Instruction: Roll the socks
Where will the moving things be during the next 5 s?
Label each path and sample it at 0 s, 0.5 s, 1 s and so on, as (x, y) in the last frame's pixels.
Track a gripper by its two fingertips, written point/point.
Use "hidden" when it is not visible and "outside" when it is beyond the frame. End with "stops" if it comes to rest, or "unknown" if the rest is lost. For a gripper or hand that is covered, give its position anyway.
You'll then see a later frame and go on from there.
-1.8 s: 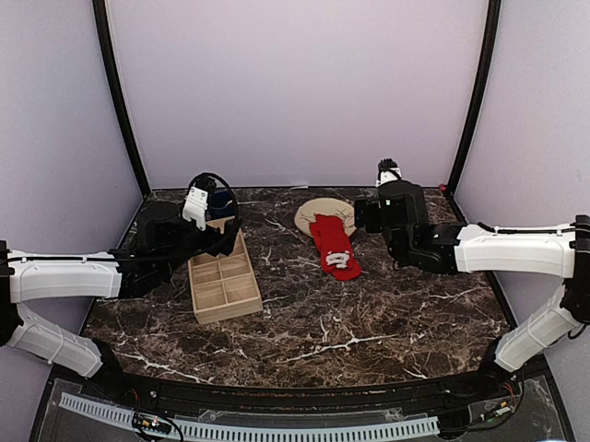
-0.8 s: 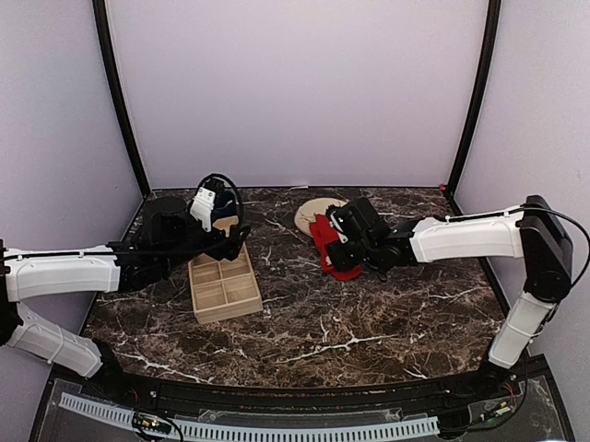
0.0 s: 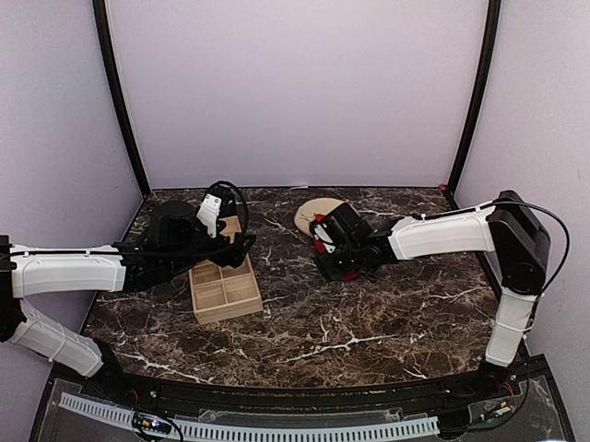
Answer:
red sock with white pattern: (335, 247) (335, 247) (335, 247) (335, 246) (335, 246) (334, 243) (333, 236) (335, 228) (336, 206) (330, 201) (313, 244)
robot's left gripper: (225, 224)/(255, 237) (228, 228)/(257, 241) (231, 229)/(259, 241) (232, 231)/(261, 243) (233, 231)/(261, 242) (233, 231)/(261, 242) (233, 231)/(261, 242) (232, 232)/(260, 243) stops
robot's right gripper: (319, 267)/(339, 255) (322, 273)/(341, 260) (322, 269)/(340, 257) (326, 268)/(342, 258) (329, 267)/(335, 263) (333, 264)/(333, 264) (335, 249)/(335, 249) (344, 223)/(344, 223) (348, 173)/(348, 173) (341, 176)/(341, 176) (322, 222)/(322, 222)

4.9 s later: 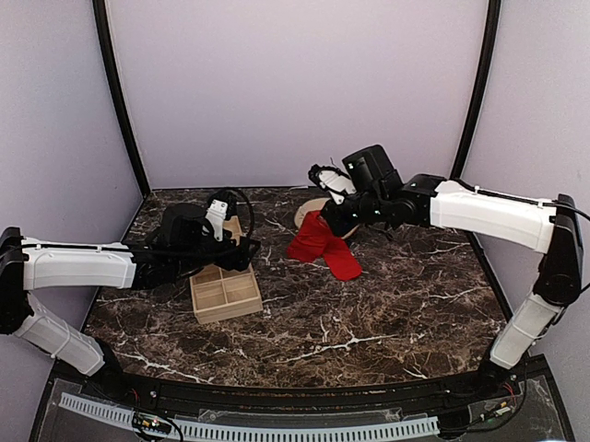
red sock with white pattern: (314, 235) (309, 270) (304, 305) (304, 313) stops
robot's left gripper: (231, 234)/(259, 244) (229, 238)/(257, 247) (235, 246)/(263, 256) (256, 273)/(278, 289) (273, 305)/(288, 326) (270, 310)/(283, 328) (264, 305)/(284, 331) (261, 302)/(281, 328) (257, 303)/(278, 328) (266, 310)/(284, 337) (275, 321)/(286, 349)
robot's right gripper: (323, 214)/(323, 214) (313, 289)/(313, 289) (297, 337)/(310, 322) (321, 346)/(334, 327) (325, 353)/(334, 333) (322, 356)/(327, 340) (318, 353)/(321, 340) (314, 348)/(314, 347) (312, 348)/(312, 348) (312, 349)/(312, 349) (309, 346)/(309, 346)

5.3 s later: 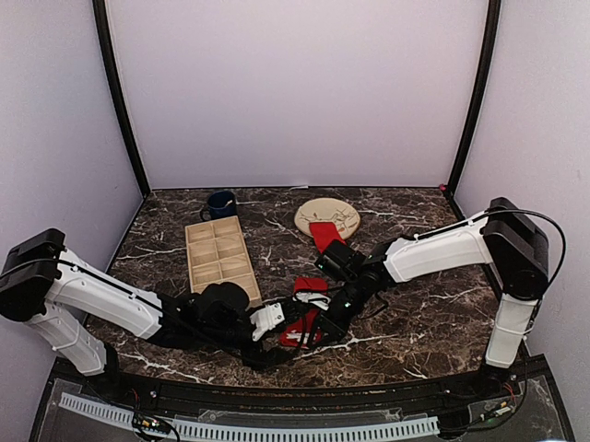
robot's left gripper: (285, 330)/(293, 357) (291, 336)/(295, 355) (292, 340)/(295, 353) (294, 344)/(295, 350) (297, 349)/(297, 351) stops
robot's right gripper: (310, 346)/(310, 346) (310, 347)/(311, 347) (311, 348)/(312, 348) (311, 347)/(311, 347) (313, 348)/(313, 347) (320, 351)/(323, 346) (326, 342)/(332, 335) (348, 326)/(353, 320) (343, 337)/(348, 329) (323, 353)/(329, 338) (317, 360)/(322, 341)

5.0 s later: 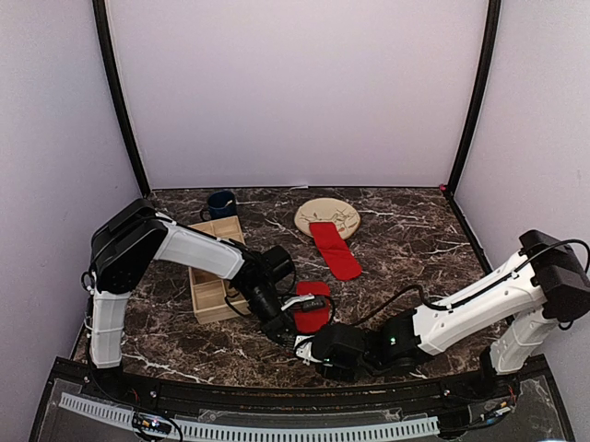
robot's left gripper: (299, 350)/(299, 351) (299, 351)/(299, 351) (299, 351)/(299, 351) (299, 350)/(299, 352) (300, 338)/(301, 344) (292, 321)/(296, 330) (287, 315)/(291, 325) (287, 316)/(291, 329) (285, 318)/(290, 333) (293, 332)/(296, 347) (302, 340)/(303, 354)

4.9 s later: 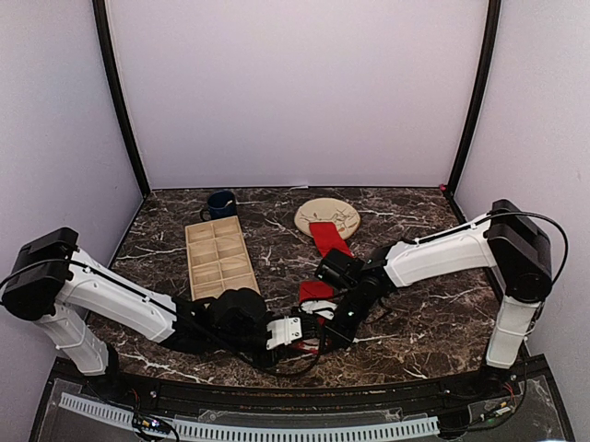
robot's left gripper: (301, 338)/(303, 352) (302, 341)/(304, 354) (304, 341)/(305, 354) (303, 344)/(303, 356) (301, 342)/(301, 352) (302, 346)/(302, 349) stops
robot's right gripper: (322, 351)/(322, 351) (322, 351)/(322, 351) (321, 352)/(322, 352) (318, 349)/(318, 349) (318, 350)/(318, 350) (318, 350)/(318, 349) (321, 355)/(325, 349) (330, 344)/(337, 337) (341, 328)/(348, 321) (347, 323)/(354, 315) (335, 341)/(341, 331)

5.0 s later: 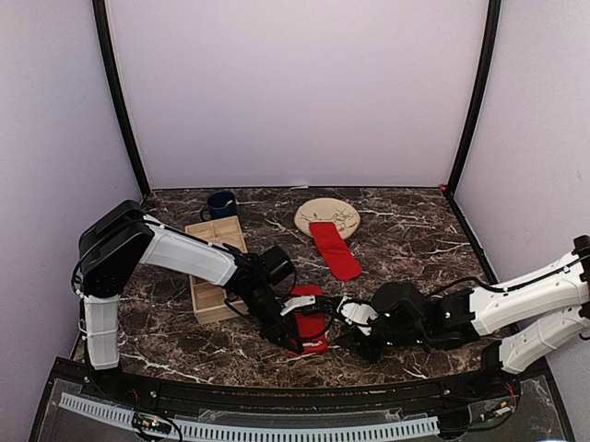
robot's left gripper: (300, 350)/(300, 351) (300, 351)/(300, 352) (298, 352)/(298, 353) (298, 352)/(298, 353) (298, 352)/(298, 353) (295, 344)/(296, 352) (292, 336)/(295, 346) (289, 331)/(295, 341) (285, 329)/(291, 340) (270, 324)/(278, 335) (273, 319)/(279, 330)
robot's right gripper: (335, 341)/(341, 331) (321, 350)/(328, 334) (316, 354)/(321, 339) (314, 357)/(317, 346) (315, 351)/(315, 350) (317, 347)/(317, 346) (316, 344)/(316, 344) (316, 341)/(316, 341) stops

